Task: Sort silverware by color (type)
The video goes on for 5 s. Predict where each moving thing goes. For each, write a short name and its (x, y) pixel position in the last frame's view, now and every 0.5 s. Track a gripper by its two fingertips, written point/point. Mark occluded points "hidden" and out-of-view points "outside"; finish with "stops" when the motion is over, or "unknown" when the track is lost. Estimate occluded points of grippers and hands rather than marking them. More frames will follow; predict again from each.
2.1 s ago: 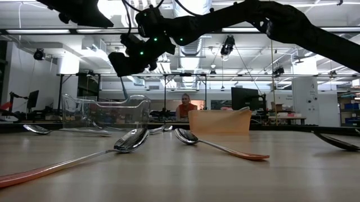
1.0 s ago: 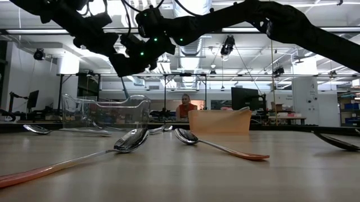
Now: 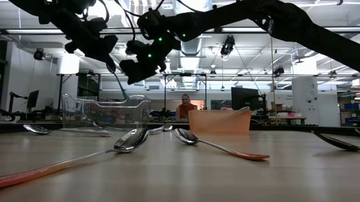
blue-handled spoon: (118, 81) (117, 87) (116, 93) (116, 96) (115, 96) (114, 98) (113, 104) (114, 109) (115, 113) (111, 118) (103, 124)
robot's left gripper: (110, 62)/(110, 62) (107, 69)/(107, 69) (107, 74)/(107, 74) (107, 75)/(107, 75) (107, 74)/(107, 74) (105, 76)/(105, 76) (104, 83)/(104, 83) (105, 89)/(105, 89) (103, 92)/(104, 92) stops
robot's right gripper: (129, 82)/(135, 81) (128, 70)/(133, 71) (127, 74)/(131, 74) (132, 66)/(134, 67) (148, 60)/(149, 61) (159, 58)/(159, 59) (159, 61)/(160, 61) stops

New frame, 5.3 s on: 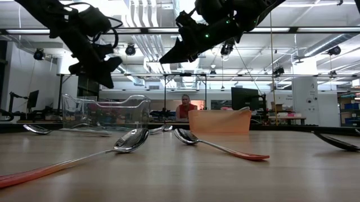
robot's left gripper: (110, 87)/(111, 87) (112, 81)/(113, 81) (109, 101)/(109, 102) (107, 103)/(107, 104) (109, 108)/(109, 108) (111, 118)/(111, 118) (110, 120)/(111, 121) (121, 108)/(121, 108) (137, 83)/(138, 83) (143, 68)/(143, 67) (130, 77)/(130, 76)
robot's right gripper: (159, 61)/(160, 62) (161, 65)/(162, 66) (162, 66)/(162, 67) (162, 66)/(162, 67) (162, 67)/(163, 68) (164, 69)/(164, 70) stops

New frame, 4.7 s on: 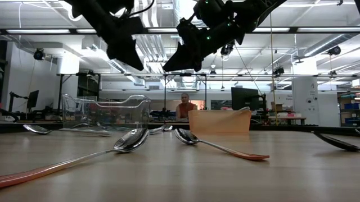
robot's left gripper: (140, 70)/(141, 69) (125, 77)/(125, 77) (125, 76)/(125, 76) (125, 77)/(125, 77) (131, 75)/(132, 75) (131, 75)/(131, 75) (131, 75)/(131, 76) (131, 76)/(131, 76) (131, 77)/(131, 77) (133, 84)/(133, 84) (133, 84)/(134, 84)
robot's right gripper: (163, 69)/(164, 70) (165, 72)/(166, 74) (171, 80)/(172, 82) (170, 78)/(171, 80) (171, 75)/(173, 76) (171, 48)/(173, 50) (186, 44)/(189, 47) (183, 62)/(186, 65) (223, 78)/(226, 81) (262, 82)/(263, 82) (315, 83)/(313, 84)

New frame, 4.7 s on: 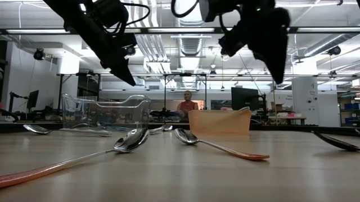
blue-handled spoon: (344, 144) (344, 144) (344, 144) (344, 144) (344, 144) (343, 144) (339, 139) (325, 112) (300, 90) (259, 75) (209, 63)
robot's left gripper: (133, 84)/(133, 85) (134, 84)/(134, 84) (135, 82)/(136, 82) (138, 79)/(139, 80) (140, 78)/(140, 78) (140, 78)/(141, 78) (141, 77)/(141, 77) (142, 76)/(142, 76) (143, 75)/(143, 75) (146, 65)/(146, 65) (134, 39)/(133, 39)
robot's right gripper: (284, 82)/(283, 83) (322, 79)/(321, 81) (341, 98)/(343, 100) outside outside outside outside (351, 117)/(351, 117) (305, 94)/(305, 94) (252, 72)/(252, 72) (205, 63)/(205, 63)

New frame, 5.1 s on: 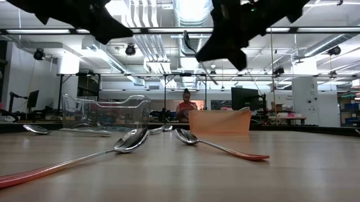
blue-handled spoon: (199, 60) (185, 55) (172, 50) (160, 47) (155, 43) (153, 39) (153, 42) (152, 48) (159, 55) (165, 60) (165, 60)
robot's left gripper: (132, 34)/(131, 33) (129, 35)/(129, 35) (135, 37)/(135, 37) (135, 42)/(135, 42) (135, 43)/(135, 42) (136, 46)/(136, 46) (138, 43)/(138, 42) (138, 39)/(138, 38) (134, 44)/(139, 41) (143, 47)/(148, 43) (151, 45)/(156, 40)
robot's right gripper: (197, 60)/(197, 60) (171, 43)/(171, 43) (164, 44)/(164, 44) (158, 50)/(158, 50) (153, 43)/(153, 43) (152, 43)/(152, 43) (154, 46)/(154, 46) (152, 52)/(152, 52) (166, 66)/(166, 66) (164, 63)/(164, 63) (163, 62)/(163, 62)

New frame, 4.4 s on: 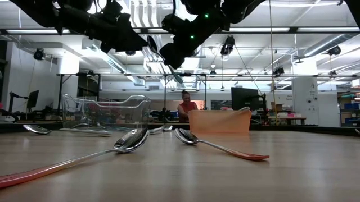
blue-handled spoon: (165, 60) (165, 60) (165, 60) (165, 59) (138, 67) (119, 76) (111, 84) (114, 90) (118, 95) (123, 103) (124, 109)
robot's left gripper: (142, 48)/(147, 45) (149, 45)/(154, 40) (154, 49)/(159, 45) (155, 46)/(155, 46) (136, 50)/(136, 50) (103, 62)/(103, 62) (108, 76)/(108, 76) (109, 79)/(110, 79) (113, 84)/(113, 84) (118, 91)/(118, 91) (117, 96)/(118, 96)
robot's right gripper: (165, 64)/(165, 64) (163, 62)/(163, 62) (163, 62)/(163, 62) (162, 62)/(163, 61) (157, 52)/(162, 51) (156, 52)/(161, 50) (165, 65)/(169, 63) (167, 68)/(172, 66) (168, 71)/(173, 69) (169, 72)/(174, 70) (170, 74)/(175, 72)

